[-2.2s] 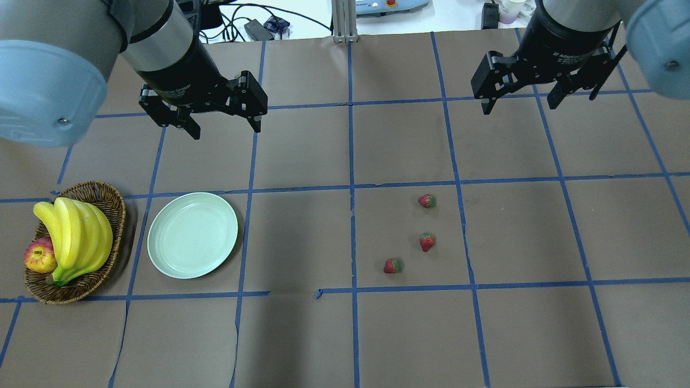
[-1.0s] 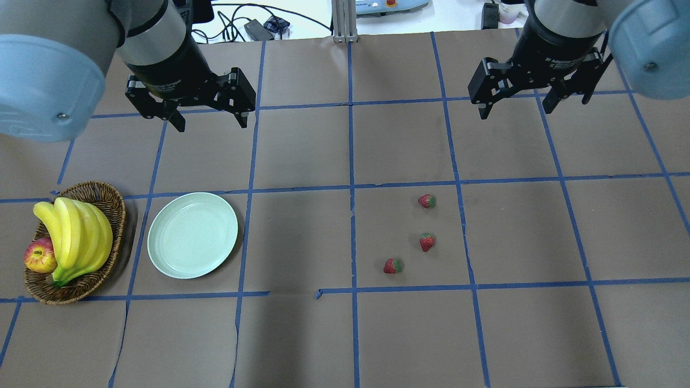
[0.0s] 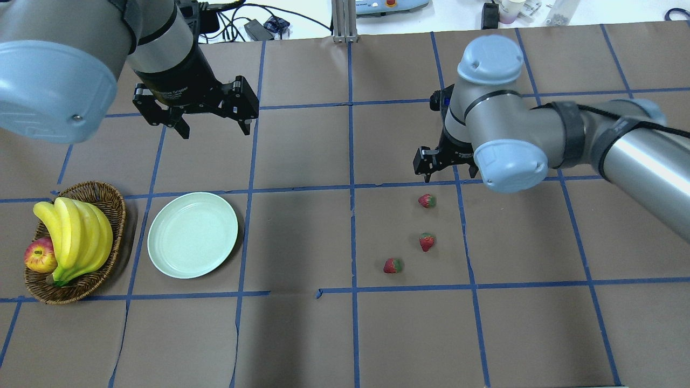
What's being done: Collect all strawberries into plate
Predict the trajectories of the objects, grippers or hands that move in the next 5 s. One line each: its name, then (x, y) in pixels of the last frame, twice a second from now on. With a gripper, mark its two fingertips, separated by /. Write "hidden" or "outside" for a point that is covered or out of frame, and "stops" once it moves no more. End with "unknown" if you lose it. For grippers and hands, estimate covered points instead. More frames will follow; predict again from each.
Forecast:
strawberry: (427, 202) (427, 202) (429, 202) (422, 192) (409, 182) (349, 192) (304, 209) (304, 220) stops
robot's right gripper: (428, 180)/(469, 177) (415, 199)/(453, 197) (420, 203)/(450, 201) (426, 201)/(440, 200) (403, 183)/(417, 182) (344, 190)/(358, 191) (304, 212)/(318, 213) (304, 215)/(343, 217) (370, 206)/(412, 201) (428, 232)/(469, 224) (409, 235)/(449, 234)

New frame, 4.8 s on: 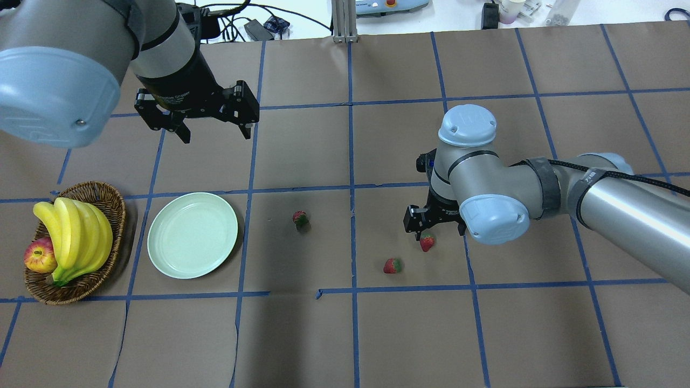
strawberry: (427, 241) (427, 241) (427, 241) (419, 222) hidden hidden (319, 224) stops
robot's right gripper: (420, 235)/(460, 231) (407, 239)/(445, 237) (413, 244)/(445, 243) (416, 226)/(429, 226) (370, 212)/(384, 212) (321, 220)/(334, 221) (310, 224)/(340, 226) (346, 226)/(387, 224) (369, 258)/(410, 253) (374, 272)/(414, 268) (378, 274)/(409, 271)

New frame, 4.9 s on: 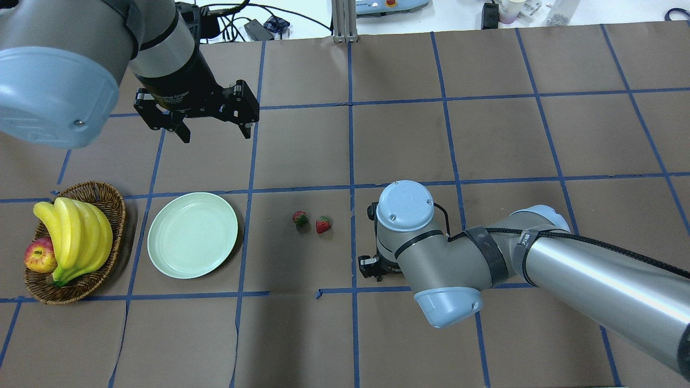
robot's right gripper: (376, 275)/(413, 272) (383, 267)/(398, 266) (375, 251)/(389, 250) (335, 254)/(350, 255) (302, 255)/(317, 257) (294, 248)/(329, 251) (348, 217)/(391, 221) (431, 150)/(483, 149) (471, 101)/(531, 95) (477, 115)/(541, 110) (473, 121)/(536, 116)

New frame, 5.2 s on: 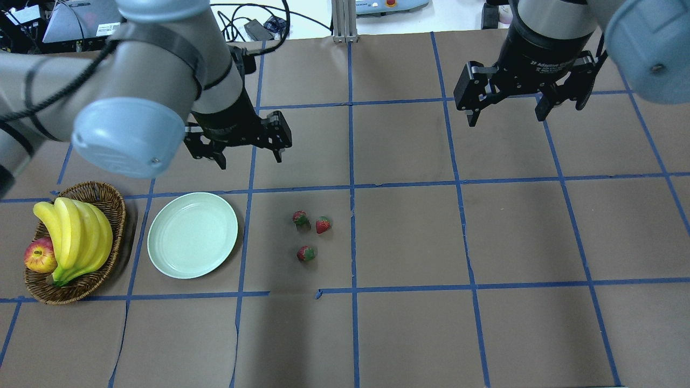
strawberry: (301, 220) (301, 220) (301, 220) (301, 220) (299, 220) (273, 224) (225, 230) (189, 235) (189, 239) (189, 239) hidden
robot's left gripper: (224, 163)/(275, 156) (259, 201)/(301, 189) (278, 217)/(312, 200) (289, 220)/(313, 208) (292, 226)/(305, 220) (274, 219)/(288, 214) (224, 235)/(238, 233) (183, 240)/(199, 239) (183, 229)/(223, 228) (251, 224)/(293, 223) (276, 246)/(313, 246)

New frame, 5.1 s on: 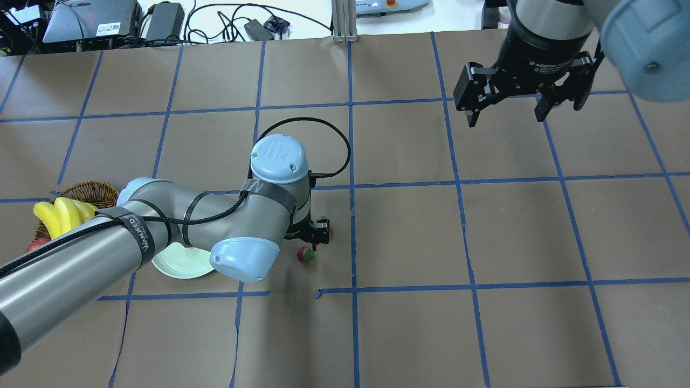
strawberry: (306, 254) (306, 254) (306, 254) (303, 248) (274, 237) (230, 224) (207, 232) (217, 230) (220, 215) stops
robot's left gripper: (277, 247)/(313, 247) (284, 254)/(316, 254) (290, 257)/(317, 257) (295, 255)/(311, 255) (285, 233)/(301, 234) (224, 225)/(240, 226) (198, 237)/(214, 237) (194, 220)/(231, 221) (254, 197)/(295, 191) (296, 213)/(333, 206) (307, 226)/(336, 221)

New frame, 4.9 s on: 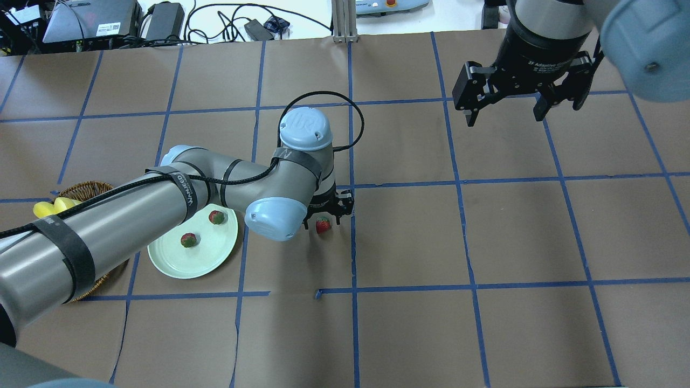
strawberry: (322, 225) (319, 220) (307, 218) (277, 224) (198, 248) (203, 250) stops
robot's left gripper: (306, 224)/(336, 219) (313, 230)/(330, 227) (303, 219)/(316, 218) (240, 240)/(254, 241) (193, 251)/(206, 253) (184, 233)/(210, 236) (198, 174)/(246, 176) (210, 122)/(267, 120) (208, 104)/(265, 108) (189, 98)/(246, 101) (172, 100)/(230, 100)

